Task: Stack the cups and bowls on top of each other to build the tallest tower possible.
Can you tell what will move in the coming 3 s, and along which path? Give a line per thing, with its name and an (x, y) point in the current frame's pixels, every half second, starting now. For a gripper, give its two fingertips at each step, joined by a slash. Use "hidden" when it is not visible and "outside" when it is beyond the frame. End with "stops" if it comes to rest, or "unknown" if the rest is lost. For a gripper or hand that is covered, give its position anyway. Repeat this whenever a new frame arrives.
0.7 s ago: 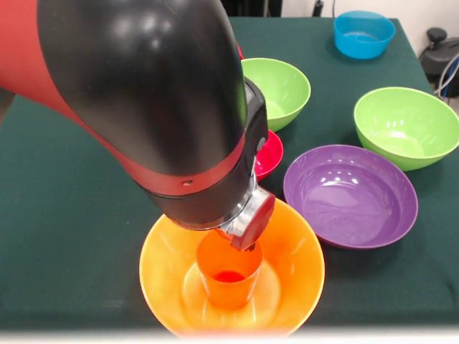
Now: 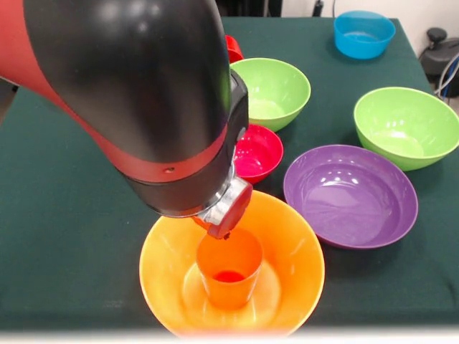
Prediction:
robot gripper: (198, 209)/(225, 237) (190, 193)/(232, 219) (220, 180)/(275, 204) (259, 191)/(323, 214) (254, 194)/(316, 216) (226, 188)/(280, 209) (219, 188)/(272, 209)

